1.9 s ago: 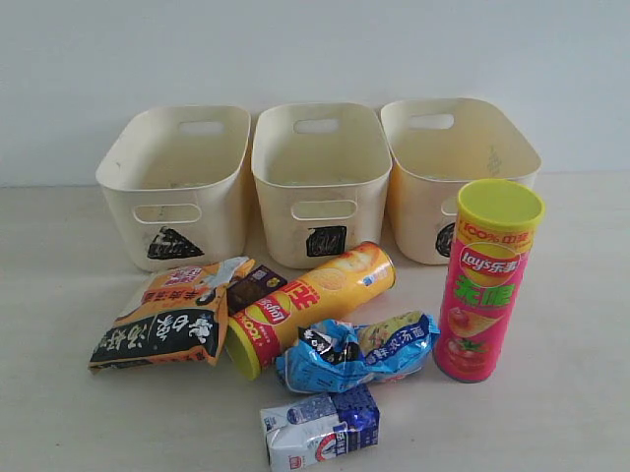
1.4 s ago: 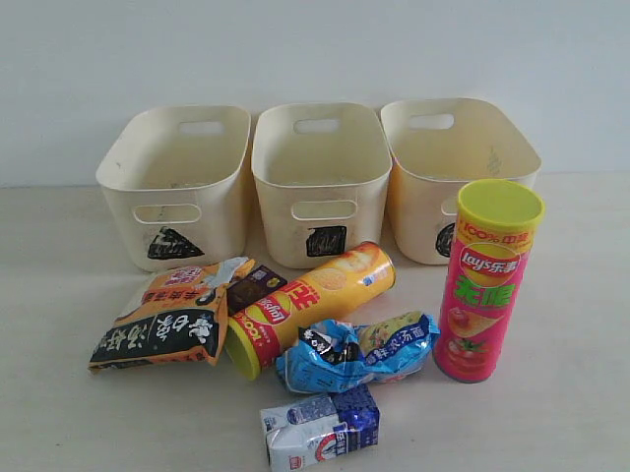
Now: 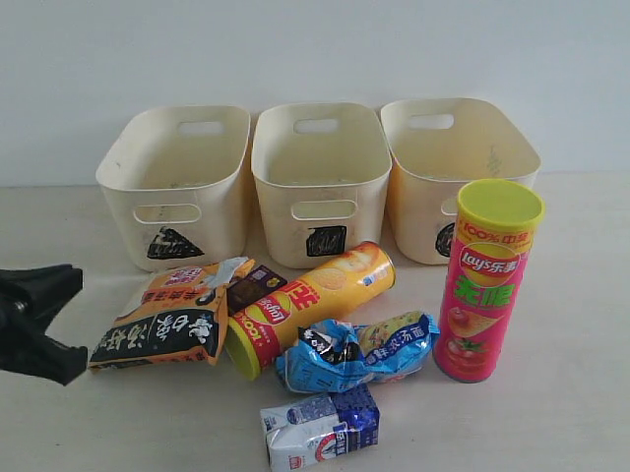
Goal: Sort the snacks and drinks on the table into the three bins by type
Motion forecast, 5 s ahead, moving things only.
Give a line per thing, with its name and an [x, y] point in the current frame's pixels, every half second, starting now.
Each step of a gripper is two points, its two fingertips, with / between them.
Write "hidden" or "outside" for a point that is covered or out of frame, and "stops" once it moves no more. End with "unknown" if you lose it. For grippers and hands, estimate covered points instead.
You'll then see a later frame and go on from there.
orange and black noodle packet: [171, 318] [171, 318] [171, 318] [171, 318] [171, 318] [175, 315] [172, 316] [174, 298] [185, 269] [316, 172] [446, 75]
robot's left gripper: [73, 278]/[77, 279] [148, 336]/[151, 340] [147, 333]/[182, 401] [160, 305]/[202, 386] [163, 292]/[203, 362] [179, 305]/[199, 340] [167, 308]/[186, 340] [158, 295]/[177, 325] [174, 251]/[197, 284] [285, 107]/[303, 149] [422, 58]/[429, 99]

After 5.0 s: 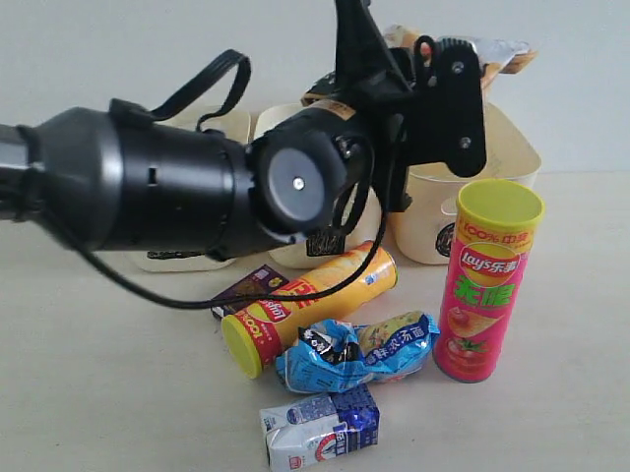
orange and black noodle packet: [446, 75] [482, 71] [486, 88] [481, 117] [467, 151] [452, 186] [449, 193] stops
robot's left gripper: [422, 58]/[429, 99] [470, 54]/[476, 90] [472, 74]/[478, 106] [468, 67]/[479, 134] [466, 47]/[478, 92] [483, 16]/[485, 20] [486, 12]/[490, 16] [430, 59]/[435, 62] [510, 182]/[515, 186] [418, 430]/[419, 437] [336, 377]/outside

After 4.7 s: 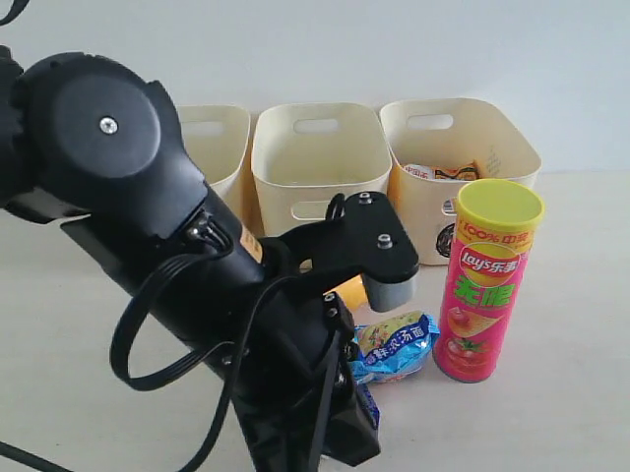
blue noodle packet: [356, 352] [356, 352] [356, 352] [356, 352] [356, 352] [355, 347] [354, 341] [353, 294] [379, 190] [408, 118] [450, 100]
yellow Lay's chip can: [308, 306] [308, 306] [308, 306] [308, 306] [308, 306] [306, 304] [305, 303] [306, 305] [315, 314] [319, 318] [315, 313]
robot's left gripper: [366, 438]/[370, 458] [316, 385]/outside [333, 371]/outside [360, 320]/[385, 416] [371, 304]/[400, 393] [377, 312]/[400, 396] [385, 335]/[392, 363] [382, 284]/[391, 312] [394, 194]/[406, 222] [434, 94]/[446, 122] [480, 58]/[494, 82]

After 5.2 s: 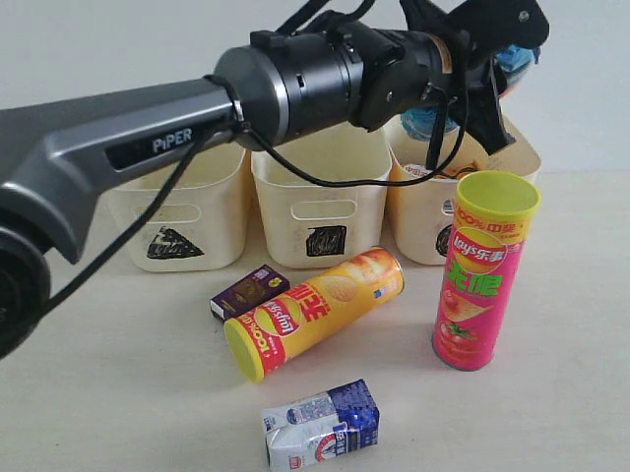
blue noodle packet: [467, 92] [470, 96] [453, 165] stops
robot's left gripper: [492, 54]/[506, 77] [489, 61]/[504, 81] [482, 32]/[526, 94] [480, 65]/[490, 78] [443, 47]/[445, 50] [412, 69]/[415, 72] [373, 77]/[377, 80] [289, 130]/[293, 134] [217, 197]/[221, 200] [160, 239]/[164, 242] [16, 348]/[19, 352]

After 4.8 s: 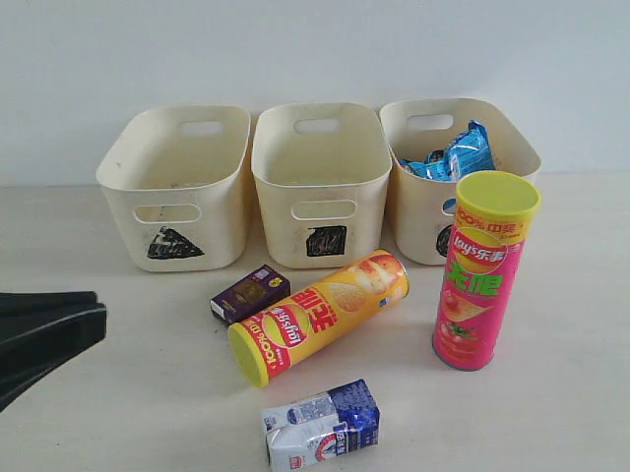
robot's left gripper: [96, 314]/[99, 319] outside outside outside outside stops
robot's right gripper: outside outside outside outside outside outside outside outside outside [558, 274]/[559, 274] [465, 295]/[540, 273]

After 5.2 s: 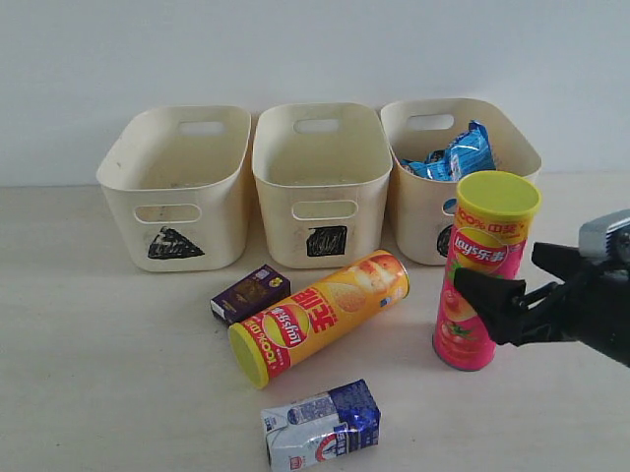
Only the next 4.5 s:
pink Lay's chip can: [482, 269] [482, 269] [479, 265] [486, 252] [487, 208] [430, 140] [302, 98] [195, 65] [171, 67] [179, 93]
robot's right gripper: [457, 278]/[530, 253] [439, 259]/[508, 228] [422, 266]/[488, 238] [436, 260]/[476, 244] [446, 203]/[490, 190] [361, 133]/[409, 113] [208, 53]/[265, 36] [147, 52]/[200, 39] [133, 64]/[180, 48] [147, 96]/[190, 75]

